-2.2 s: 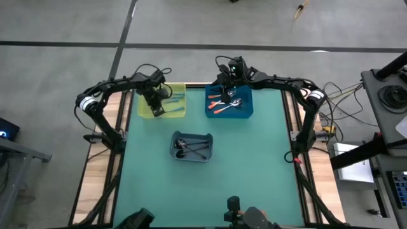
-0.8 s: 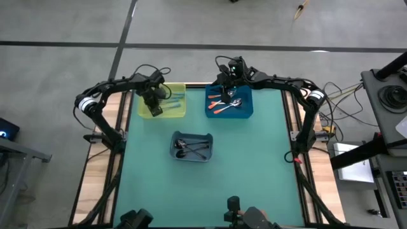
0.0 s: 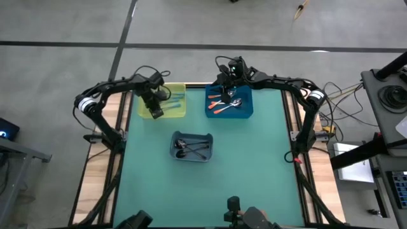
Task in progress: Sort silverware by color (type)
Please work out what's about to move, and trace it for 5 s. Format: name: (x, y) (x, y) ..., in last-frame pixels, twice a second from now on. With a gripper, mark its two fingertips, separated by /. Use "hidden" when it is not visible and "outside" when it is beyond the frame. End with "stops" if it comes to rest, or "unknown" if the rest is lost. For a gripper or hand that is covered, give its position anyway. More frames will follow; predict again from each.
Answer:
robot's left gripper: (158, 113)/(158, 113) (154, 111)/(154, 111) (156, 108)/(156, 108) (167, 97)/(167, 97) (170, 85)/(170, 85) (172, 84)/(172, 84) stops
robot's right gripper: (210, 90)/(210, 86) (210, 90)/(210, 87) (210, 90)/(210, 87) (216, 94)/(216, 91) (230, 90)/(232, 87) (231, 92)/(233, 89) (232, 93)/(234, 91) (236, 99)/(238, 96) (233, 93)/(235, 90) (225, 95)/(226, 92) (227, 98)/(228, 96)

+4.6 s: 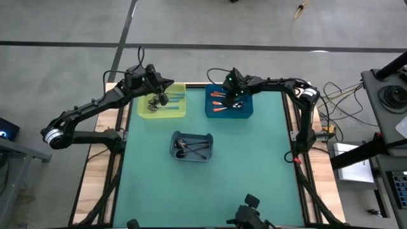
robot's right gripper: (225, 95)/(227, 93) (227, 98)/(228, 96) (227, 95)/(228, 93) (229, 97)/(230, 95) (230, 98)/(232, 95) (225, 104)/(226, 102) (225, 105)/(226, 102) (225, 103)/(226, 100) (229, 100)/(230, 98) (237, 104)/(238, 102) (237, 105)/(239, 103)

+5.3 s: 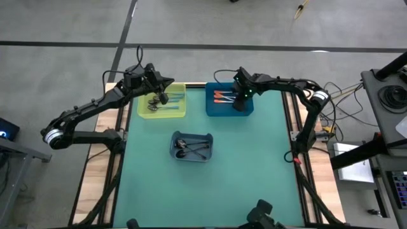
robot's left gripper: (174, 80)/(174, 80) (174, 80)/(174, 80) (174, 80)/(174, 80) (174, 80)/(174, 80) (179, 92)/(179, 92) (167, 111)/(167, 111) (154, 118)/(154, 118) (157, 122)/(157, 122) (159, 121)/(159, 121) stops
robot's right gripper: (237, 101)/(238, 98) (226, 95)/(228, 93) (225, 99)/(226, 97) (226, 97)/(227, 95) (219, 106)/(219, 103) (232, 115)/(232, 112) (246, 120)/(246, 116) (253, 124)/(253, 120) stops

